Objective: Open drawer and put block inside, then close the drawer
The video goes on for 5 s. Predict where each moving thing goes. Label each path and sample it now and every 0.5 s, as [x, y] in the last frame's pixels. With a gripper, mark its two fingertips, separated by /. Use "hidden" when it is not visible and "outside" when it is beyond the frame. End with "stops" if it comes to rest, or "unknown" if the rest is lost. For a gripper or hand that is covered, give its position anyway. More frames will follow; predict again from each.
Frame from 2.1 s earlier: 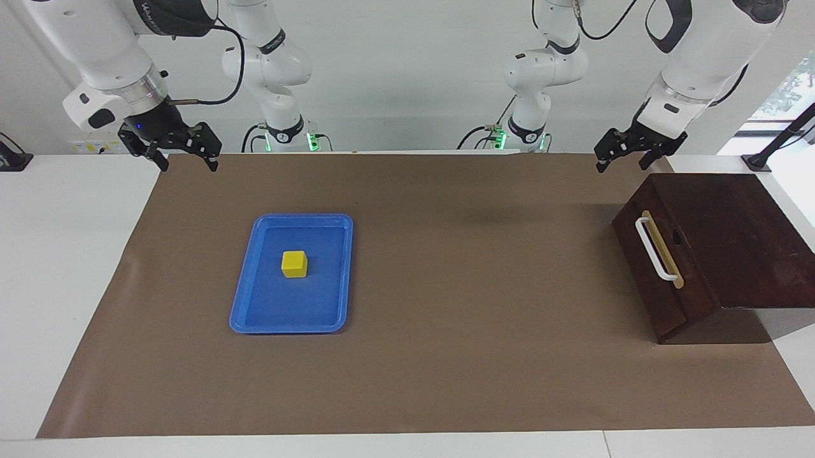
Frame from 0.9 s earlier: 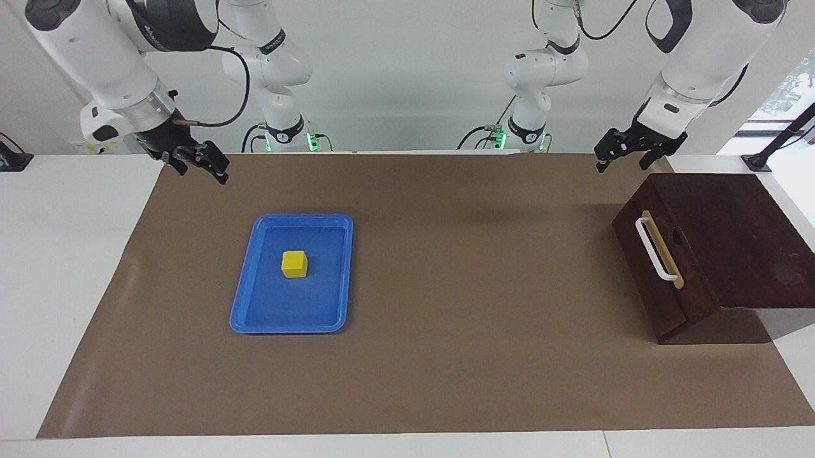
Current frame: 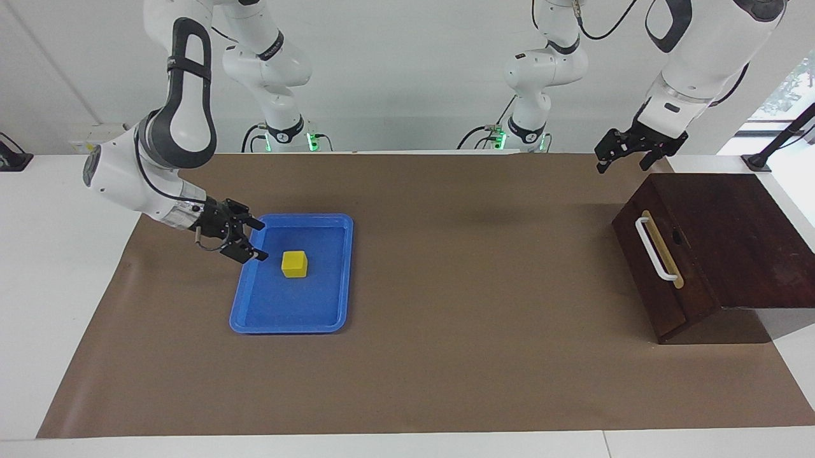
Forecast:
yellow block: [294, 263] [294, 263] [294, 263] [294, 263] [294, 263] [294, 263] [294, 263] [297, 262] [306, 255] [318, 237] [340, 217]
wooden drawer with white handle: [713, 254] [713, 254] [713, 254] [713, 254] [713, 254] [713, 254] [708, 254] [684, 254] [674, 254] [669, 254] [666, 254]
robot's left gripper: [604, 173]/[644, 170] [623, 195]/[667, 189] [617, 243]/[662, 238] [625, 255]/[669, 251] [621, 261]/[664, 258] [615, 263]/[657, 259] [603, 263]/[644, 260] [582, 261]/[623, 259] [577, 260]/[617, 258] [567, 258]/[607, 257] [566, 258]/[607, 257]
robot's right gripper: [266, 234]/[269, 263] [278, 244]/[280, 274] [279, 245]/[281, 275] [281, 243]/[284, 272] [283, 244]/[286, 273] [284, 245]/[287, 274] [285, 246]/[287, 275] [291, 255]/[292, 272] [297, 254]/[298, 271] [315, 220]/[317, 239] [342, 203]/[344, 223]

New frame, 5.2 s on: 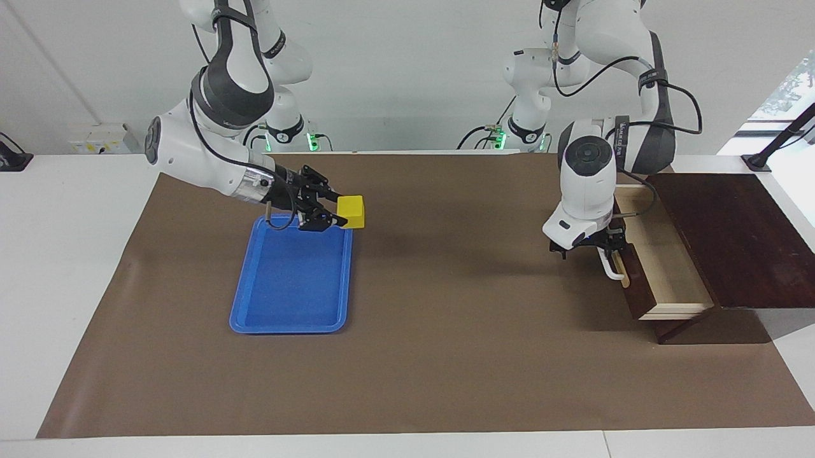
yellow block: [350, 211] [351, 211] [362, 207] [388, 205] [412, 201] [435, 198] [443, 197] [443, 196] [442, 197] [443, 199] [471, 200]
robot's left gripper: [567, 257]/[607, 256] [565, 239]/[609, 237] [532, 229]/[562, 209] [515, 227]/[517, 194] [497, 224]/[486, 191] [473, 217]/[462, 185] [459, 215]/[449, 183] [453, 211]/[447, 189] [453, 210]/[447, 191] [454, 210]/[448, 191] [479, 212]/[475, 192]
robot's right gripper: [343, 202]/[345, 222] [344, 202]/[346, 222] [351, 198]/[353, 219] [382, 195]/[384, 215] [417, 190]/[419, 209] [433, 188]/[435, 207] [435, 187]/[438, 205] [435, 187]/[438, 205] [435, 187]/[438, 206] [433, 179]/[435, 211] [428, 181]/[429, 215]

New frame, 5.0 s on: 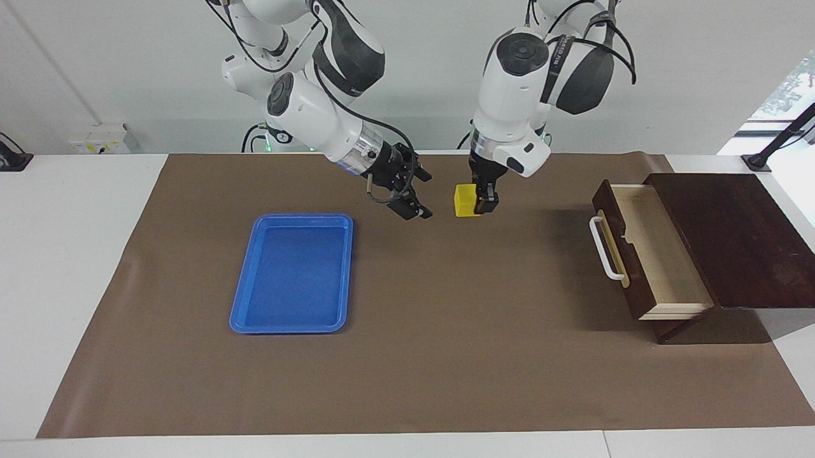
yellow block: [467, 200] [537, 198] [607, 196] [653, 216] [651, 228] [648, 237] [642, 239] stops
robot's left gripper: [476, 212]/[473, 192] [556, 206]/[551, 185] [636, 211]/[632, 190] [668, 228]/[661, 209] [665, 240]/[659, 222] [661, 248]/[653, 230] [649, 252]/[642, 234] [651, 255]/[641, 230] [663, 245]/[650, 213] [617, 246]/[607, 213] [607, 258]/[598, 226]
robot's right gripper: [429, 181]/[429, 214] [362, 193]/[364, 225] [283, 180]/[310, 197] [199, 179]/[244, 181] [159, 170]/[207, 169] [166, 170]/[211, 172] [165, 174]/[211, 176] [162, 159]/[207, 161] stops

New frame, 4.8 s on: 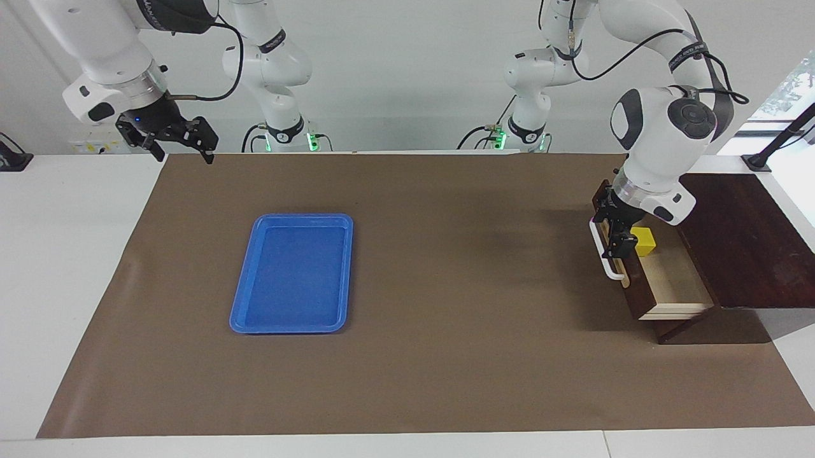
wooden drawer with white handle: [666, 254] [668, 254] [697, 254] [708, 254] stops
robot's left gripper: [608, 255]/[598, 222] [622, 259]/[612, 227] [651, 258]/[639, 226] [669, 256]/[657, 224] [671, 256]/[659, 225] [672, 256]/[660, 225] [671, 256]/[661, 224] [673, 253]/[664, 221] [662, 223]/[665, 195] [651, 190]/[676, 175] [645, 174]/[680, 167]

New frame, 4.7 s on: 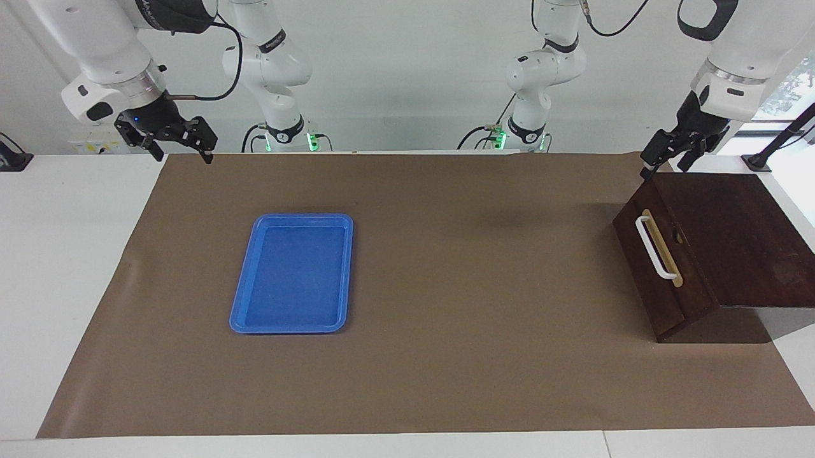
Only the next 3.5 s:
robot's left gripper: [648, 179]/[681, 170] [637, 170]/[673, 163] [620, 168]/[657, 163] [609, 171]/[647, 167] [604, 170]/[643, 168] [612, 172]/[651, 169] stops

